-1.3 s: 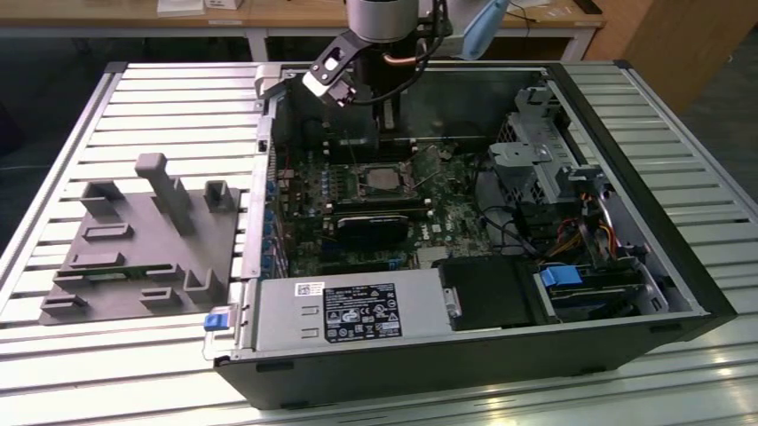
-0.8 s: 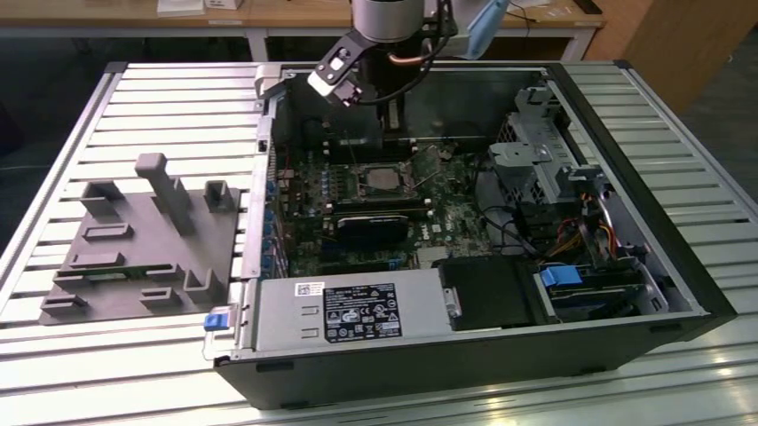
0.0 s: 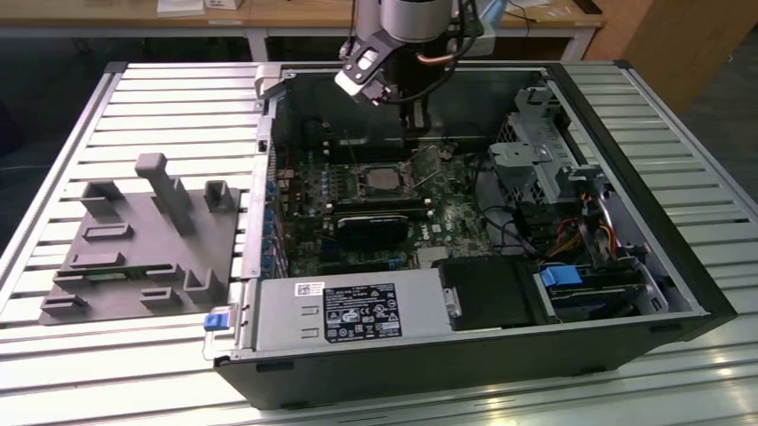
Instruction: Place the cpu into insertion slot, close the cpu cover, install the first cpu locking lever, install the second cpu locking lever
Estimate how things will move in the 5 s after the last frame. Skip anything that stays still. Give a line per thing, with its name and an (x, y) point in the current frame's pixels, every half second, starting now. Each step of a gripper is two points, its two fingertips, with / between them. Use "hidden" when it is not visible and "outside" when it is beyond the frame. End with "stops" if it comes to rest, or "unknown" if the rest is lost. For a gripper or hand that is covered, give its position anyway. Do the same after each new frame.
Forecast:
gripper: (413, 148)/(412, 147) (427, 147)/(427, 147) (440, 147)/(440, 147) (449, 147)/(449, 147) (453, 151)/(453, 151) (455, 155)/(455, 155) (454, 159)/(454, 159) (453, 159)/(453, 159) (444, 160)/(444, 160) (441, 160)/(441, 160) (437, 160)/(437, 160)

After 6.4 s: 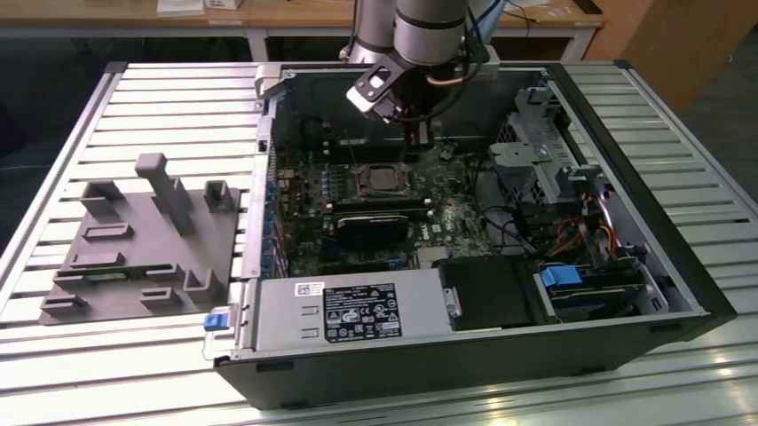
metal cpu locking lever: (405, 174) (402, 176) (399, 178) (396, 179) stops
gripper: (412, 161)/(412, 161) (406, 162)/(406, 162) (395, 163)/(395, 163) (389, 166)/(389, 166) (386, 170)/(386, 170) stops

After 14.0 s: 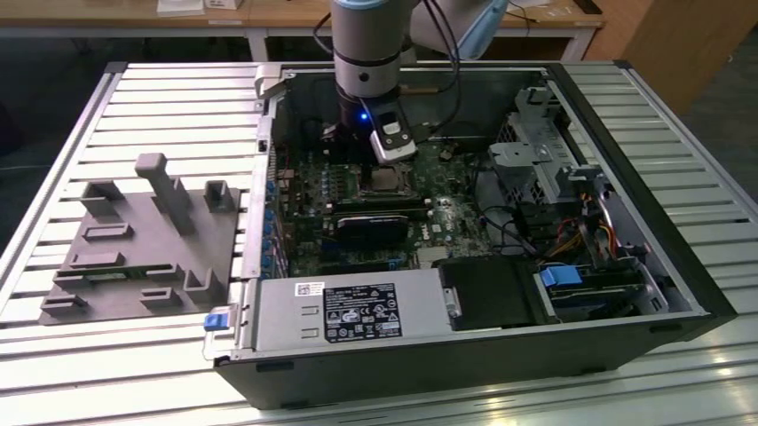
gripper: (369, 179)/(369, 179) (369, 180)/(369, 180) (369, 180)/(369, 180) (369, 181)/(369, 181) (369, 179)/(369, 179) (369, 177)/(369, 177) (375, 177)/(375, 177) (383, 177)/(383, 177) (384, 173)/(384, 173) (384, 166)/(384, 166) (384, 165)/(384, 165)

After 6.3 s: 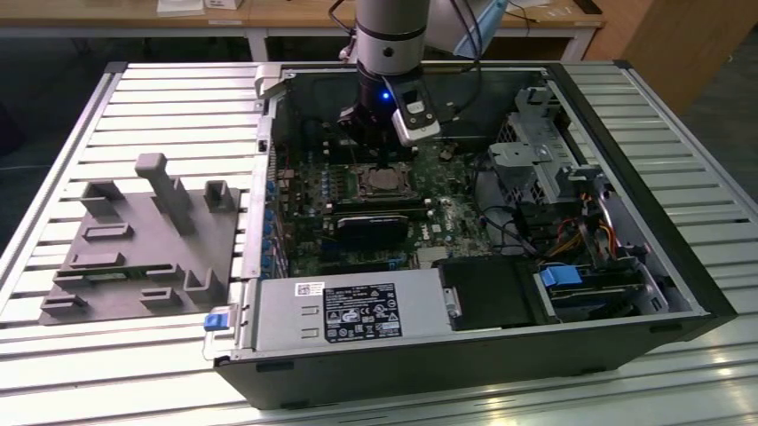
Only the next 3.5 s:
gripper: (384, 165)/(384, 165) (385, 161)/(385, 161) (385, 159)/(385, 159) (385, 158)/(385, 158) (383, 159)/(383, 159) (377, 159)/(377, 159) (371, 159)/(371, 159) (362, 159)/(362, 159)

